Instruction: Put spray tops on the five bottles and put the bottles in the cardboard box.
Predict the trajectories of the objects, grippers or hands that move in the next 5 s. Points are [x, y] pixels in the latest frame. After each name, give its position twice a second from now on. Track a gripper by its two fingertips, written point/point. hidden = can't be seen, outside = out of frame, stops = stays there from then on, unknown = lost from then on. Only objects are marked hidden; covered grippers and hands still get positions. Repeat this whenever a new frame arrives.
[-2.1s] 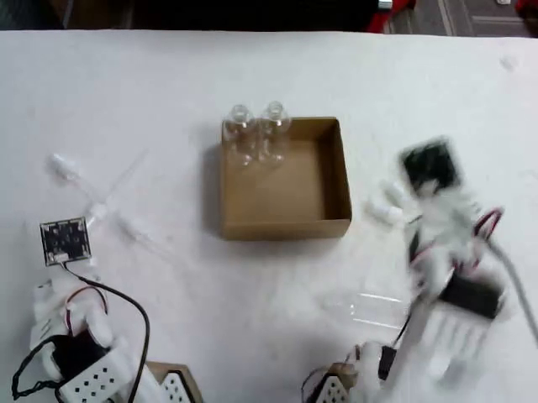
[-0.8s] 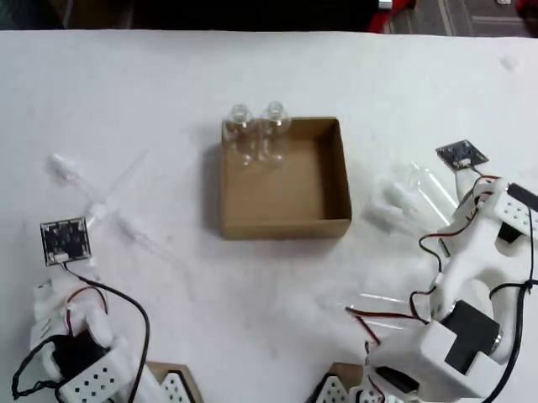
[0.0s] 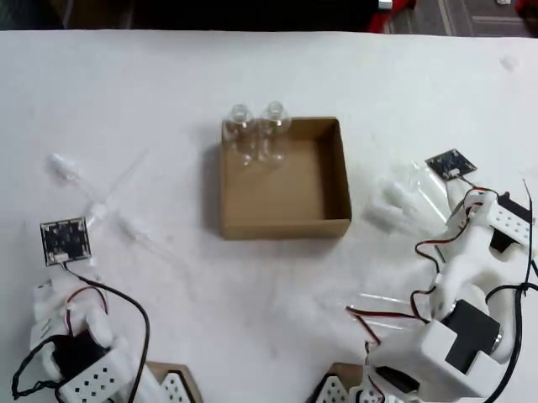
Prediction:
clear plastic bottle: [472, 272] [478, 273] [483, 274] hidden [341, 137] [317, 132] [317, 130] [317, 133] [316, 134] [317, 136] [317, 139]
right gripper: [448, 249]/[461, 239] [455, 244]/[468, 235] [454, 226]/[468, 217] [411, 148]/[428, 142] [333, 86]/[351, 84] [312, 88]/[329, 84] [312, 84]/[329, 83] [314, 87]/[330, 86] [312, 90]/[329, 88] [313, 93]/[335, 89] [319, 80]/[346, 74]

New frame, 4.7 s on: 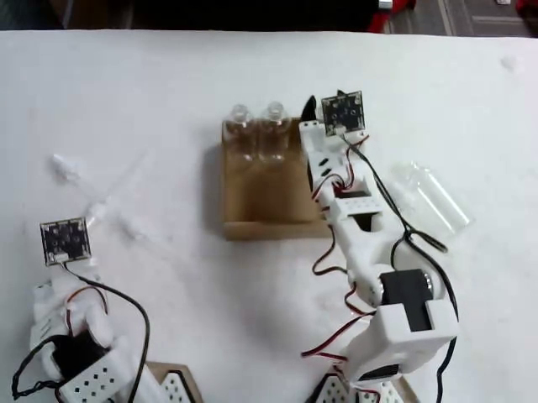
right gripper: [314, 95]/[339, 90] [323, 70]/[351, 64] [367, 134]/[382, 132] [362, 197]/[376, 195] [346, 246]/[360, 244] [344, 277]/[357, 275] stops

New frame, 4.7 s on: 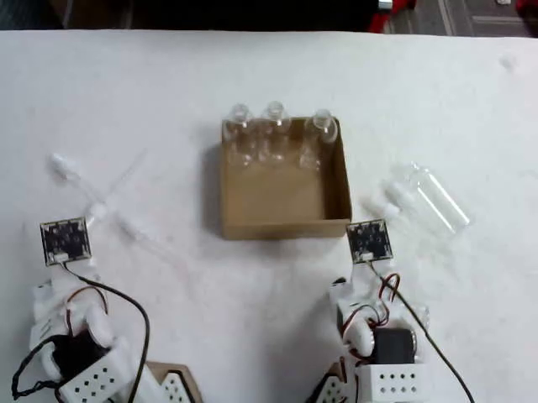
right gripper: [344, 278]/[357, 275] [344, 278]/[357, 275] [344, 278]/[357, 275] [344, 278]/[357, 275] [344, 278]/[357, 275] [350, 270]/[364, 268] [367, 251]/[382, 250] [383, 233]/[399, 232] [371, 260]/[382, 248] [340, 317]/[341, 287] [338, 319]/[339, 291]

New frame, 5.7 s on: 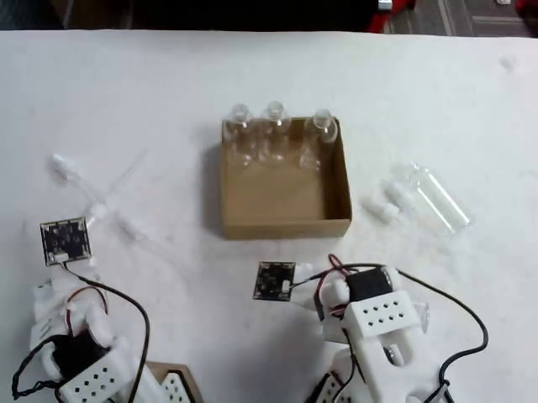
clear plastic bottle: [385, 311] [383, 285] [381, 259] [360, 229] [309, 194] [259, 158] [263, 166] [261, 175] [259, 179] stops
right gripper: [337, 316]/[339, 301] [336, 284]/[340, 269] [335, 252]/[342, 237] [321, 213]/[331, 200] [288, 164]/[302, 155] [255, 115]/[273, 110] [258, 129]/[276, 125] [252, 143]/[271, 138] [246, 149]/[270, 140] [241, 153]/[270, 139] [291, 152]/[329, 141]

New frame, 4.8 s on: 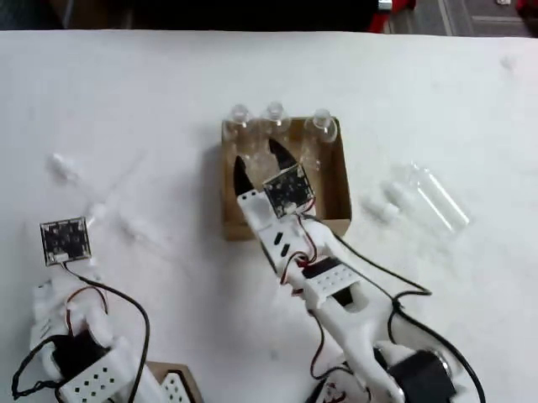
clear plastic bottle: [437, 198] [437, 198] [437, 198] [437, 198] [437, 198] [437, 198] [440, 199] [448, 181] [455, 167] hidden hidden
white spray top: [398, 222] [398, 222] [398, 222] [398, 222] [398, 222] [398, 222] [395, 222] [388, 227] [382, 231] stops
white spray top: [412, 209] [412, 209] [412, 209] [412, 209] [412, 209] [412, 209] [408, 212] [403, 217] [398, 221] hidden hidden
right gripper: [238, 155]/[271, 139] [371, 146]/[416, 144] [427, 148]/[484, 149] [422, 155]/[476, 146] [403, 170]/[439, 149] [398, 179]/[429, 157] [401, 180]/[415, 168] [412, 156]/[426, 145] [416, 135]/[431, 126] [392, 128]/[410, 121] [368, 122]/[389, 118]

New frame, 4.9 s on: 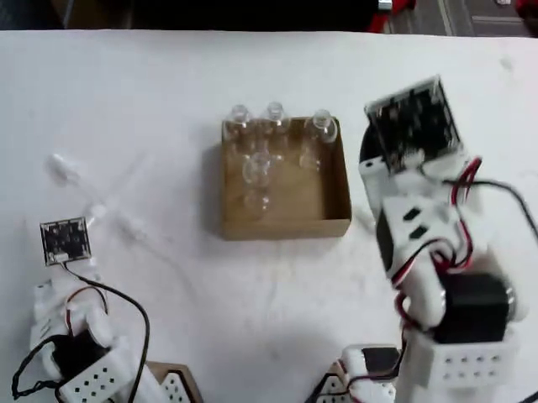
clear plastic bottle: hidden hidden [343, 175] [322, 191] [317, 194] [318, 195] [323, 196] [329, 196] stops
left gripper: [69, 274]/[79, 270] [69, 274]/[79, 270] [69, 274]/[79, 270] [69, 274]/[79, 270] [69, 274]/[79, 270] [69, 274]/[79, 270] [69, 274]/[79, 270] [69, 274]/[79, 270] [69, 274]/[79, 270] [63, 253]/[73, 252] [38, 221]/[48, 222]
right gripper: [372, 123]/[393, 118] [350, 121]/[371, 118] [327, 126]/[347, 124] [304, 153]/[324, 150] [300, 161]/[318, 158] [300, 163]/[319, 160] [302, 165]/[332, 160] [316, 158]/[362, 149] [340, 162]/[396, 155] [370, 181]/[401, 179] [390, 196]/[400, 197]

